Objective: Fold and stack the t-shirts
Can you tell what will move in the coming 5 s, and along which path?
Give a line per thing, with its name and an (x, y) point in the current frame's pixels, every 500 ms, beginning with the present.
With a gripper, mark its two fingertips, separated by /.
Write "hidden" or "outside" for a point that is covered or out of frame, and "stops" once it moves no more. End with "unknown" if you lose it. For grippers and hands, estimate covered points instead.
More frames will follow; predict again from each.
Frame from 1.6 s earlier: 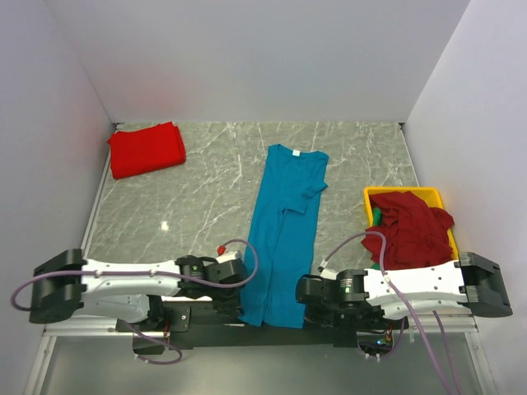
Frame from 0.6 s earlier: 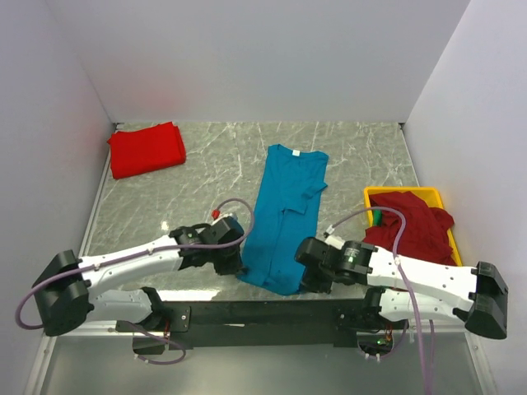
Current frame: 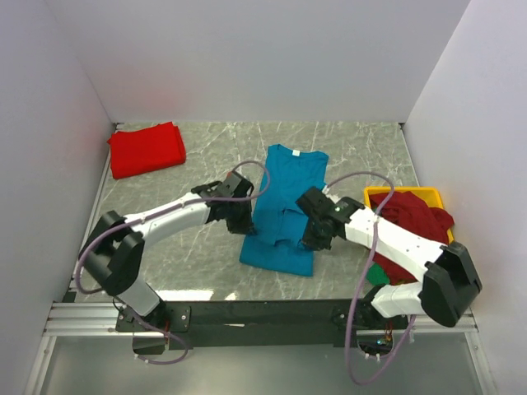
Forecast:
teal t-shirt: (286, 211) (286, 208) (287, 205) (287, 205) (287, 205) (287, 205) (287, 205) (287, 205) (287, 205) (286, 206) (279, 221)
robot's left gripper: (254, 232)/(254, 232) (257, 211)/(257, 211) (251, 205)/(264, 201) (239, 208)/(256, 201) (236, 235)/(253, 229) (235, 243)/(251, 238) (237, 245)/(252, 241) (242, 246)/(251, 243) (251, 247)/(251, 247) (248, 246)/(248, 246) (240, 260)/(240, 260)
robot's right gripper: (307, 248)/(307, 248) (311, 225)/(311, 225) (306, 213)/(316, 216) (310, 215)/(323, 219) (306, 254)/(317, 258) (306, 259)/(316, 263) (310, 262)/(311, 262) (310, 261)/(310, 261) (310, 261)/(310, 261) (313, 257)/(313, 257) (313, 268)/(313, 268)

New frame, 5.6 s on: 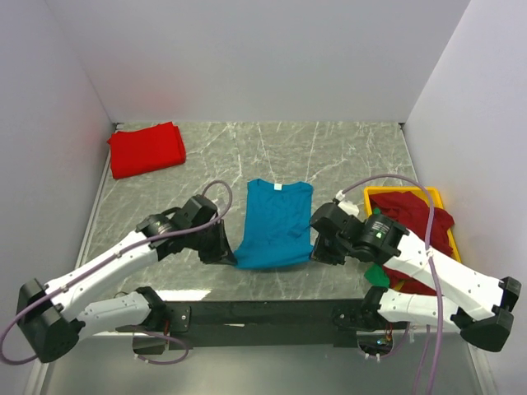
teal t-shirt: (277, 225) (280, 220) (282, 218) (282, 213) (282, 210) (282, 208) stops
robot's left gripper: (236, 261)/(236, 261) (243, 240)/(243, 240) (248, 222)/(248, 222) (250, 207)/(250, 207) (248, 199)/(248, 199) (236, 192)/(251, 182) (244, 200)/(259, 191) (247, 212)/(262, 203) (244, 210)/(260, 201) (250, 206)/(264, 198) (269, 201)/(270, 201)
robot's right gripper: (311, 257)/(311, 257) (316, 233)/(316, 234) (316, 211)/(316, 211) (314, 196)/(315, 196) (312, 185)/(312, 185) (299, 166)/(312, 170) (302, 182)/(314, 185) (297, 202)/(308, 205) (292, 209)/(301, 212) (292, 214)/(301, 216) (286, 214)/(295, 216)

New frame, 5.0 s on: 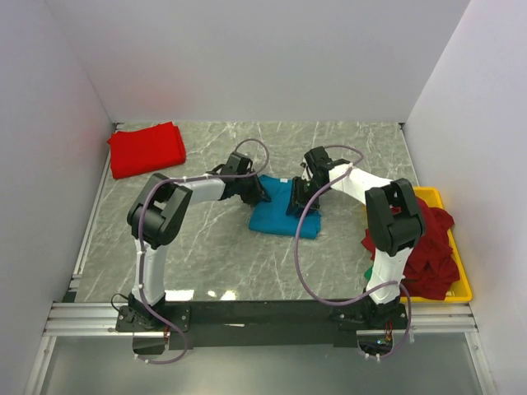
teal t-shirt: (286, 207) (269, 196) (227, 174) (201, 160) (181, 142) (163, 128) (159, 132) (155, 139) (152, 142) (149, 145) (148, 146)
robot's left gripper: (269, 201)/(270, 201) (253, 185)/(253, 185) (210, 158)/(211, 158) (187, 144)/(187, 144) (171, 124)/(171, 124) (151, 113)/(151, 113) (144, 120)/(144, 120) (135, 128)/(135, 128) (128, 136)/(132, 134) (113, 149)/(135, 136) (171, 160)/(196, 150)
robot's right gripper: (286, 214)/(295, 216) (289, 208)/(299, 210) (294, 200)/(304, 202) (294, 199)/(304, 200) (293, 205)/(303, 206) (293, 205)/(303, 206) (292, 207)/(302, 208) (291, 208)/(301, 209) (290, 206)/(301, 208) (291, 204)/(304, 205) (300, 198)/(314, 198)

